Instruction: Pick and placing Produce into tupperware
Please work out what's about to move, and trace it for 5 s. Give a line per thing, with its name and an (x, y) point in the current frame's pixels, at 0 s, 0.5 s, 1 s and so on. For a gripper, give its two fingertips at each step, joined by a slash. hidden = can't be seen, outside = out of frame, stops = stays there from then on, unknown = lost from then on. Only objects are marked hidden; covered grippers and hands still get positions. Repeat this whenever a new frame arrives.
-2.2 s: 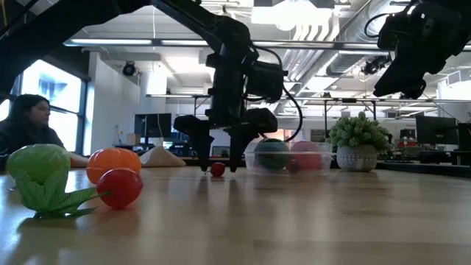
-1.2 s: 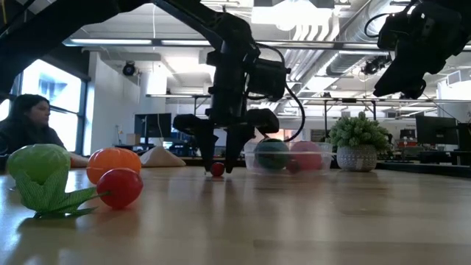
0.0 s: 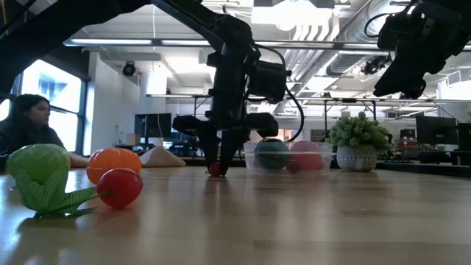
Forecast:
small red berry: (216, 169) (232, 134) (272, 96) (284, 118) (285, 144) hidden hidden hidden hidden hidden hidden
robot's left gripper: (212, 174)/(220, 175) (220, 146)/(227, 146) (277, 93)/(284, 90) (284, 134)/(291, 132) (282, 149)/(290, 147) (278, 149)/(292, 147) (270, 132)/(285, 129) (225, 96)/(240, 95) (186, 103)/(206, 105) (137, 105)/(157, 107) (115, 127)/(140, 124)

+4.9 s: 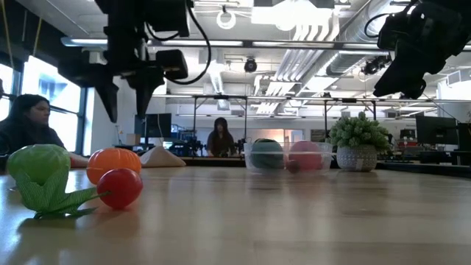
small red tomato: hidden hidden hidden hidden hidden hidden hidden hidden (167, 124) (237, 81) (273, 104)
robot's left gripper: (115, 123)/(138, 121) (111, 145)/(137, 144) (112, 159)/(138, 159) (104, 167)/(144, 168) (108, 173)/(142, 174) (110, 176)/(135, 178) (112, 176)/(133, 178) (114, 176)/(134, 177) (157, 138)/(174, 137) (236, 82)/(250, 76) (270, 117)/(285, 113)

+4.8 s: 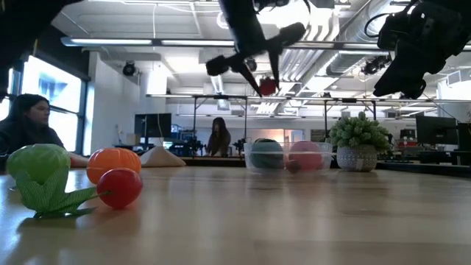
small red tomato: (267, 87) (281, 129) hidden hidden hidden hidden hidden hidden hidden hidden hidden
robot's left gripper: (262, 98)/(277, 92) (275, 139)/(290, 135) (273, 143)/(288, 139) (267, 144)/(290, 139) (251, 113)/(273, 109) (203, 94)/(225, 92) (144, 89)/(165, 92) (103, 112)/(131, 110) (96, 133)/(131, 128) (87, 149)/(146, 142) (91, 163)/(150, 158)

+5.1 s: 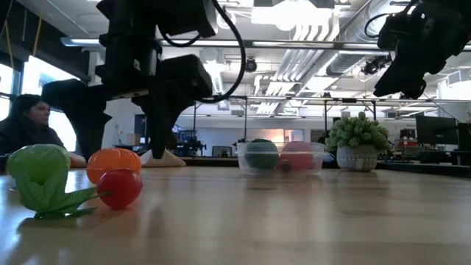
orange toy pumpkin: (114, 166) (114, 166) (114, 166) (114, 166) (114, 166) (115, 166) (115, 166) (115, 166) (148, 136) (211, 85) (260, 85)
robot's left gripper: (91, 166)/(152, 161) (81, 173)/(141, 171) (76, 179)/(137, 179) (79, 179)/(134, 179) (82, 179)/(131, 179) (87, 179)/(127, 179) (88, 179)/(127, 179) (89, 179)/(128, 179) (108, 161)/(145, 161) (208, 82)/(235, 74) (257, 94)/(280, 84)

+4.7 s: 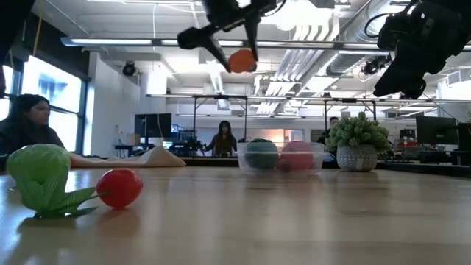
orange toy pumpkin: (242, 61) (272, 101) (276, 130) (275, 138) (274, 142) (274, 149) (272, 155) stops
clear plastic tupperware: (280, 158) (280, 158) (280, 158) (275, 158) (271, 158) stops
dark green round vegetable: (262, 155) (262, 155) (260, 155) (256, 154) (253, 154) stops
small dark red fruit: (285, 166) (285, 166) (284, 166) (279, 166) (275, 166) stops
robot's left gripper: (231, 72)/(255, 62) (267, 112)/(290, 103) (266, 142)/(291, 135) (262, 149)/(287, 144) (261, 149)/(286, 143) (258, 149)/(291, 142) (249, 109)/(280, 102) (201, 88)/(240, 85) (144, 96)/(188, 106) (143, 67)/(188, 70) (98, 50)/(137, 48)

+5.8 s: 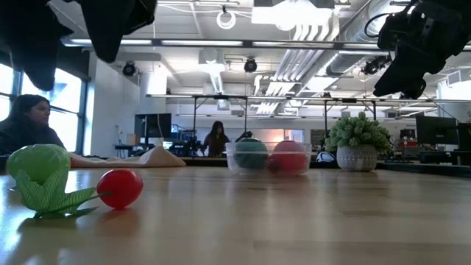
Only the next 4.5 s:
red radish with green leaves: (81, 192) (81, 192) (81, 192) (81, 192) (81, 192) (80, 192) (77, 191) (76, 191) (146, 138) (250, 75)
robot's left gripper: (42, 89)/(100, 64) (53, 138)/(121, 112) (77, 182)/(148, 165) (75, 203)/(147, 192) (77, 206)/(148, 195) (82, 206)/(138, 199) (96, 206)/(131, 201) (99, 205)/(128, 201) (151, 157)/(177, 151) (264, 63)/(278, 56)

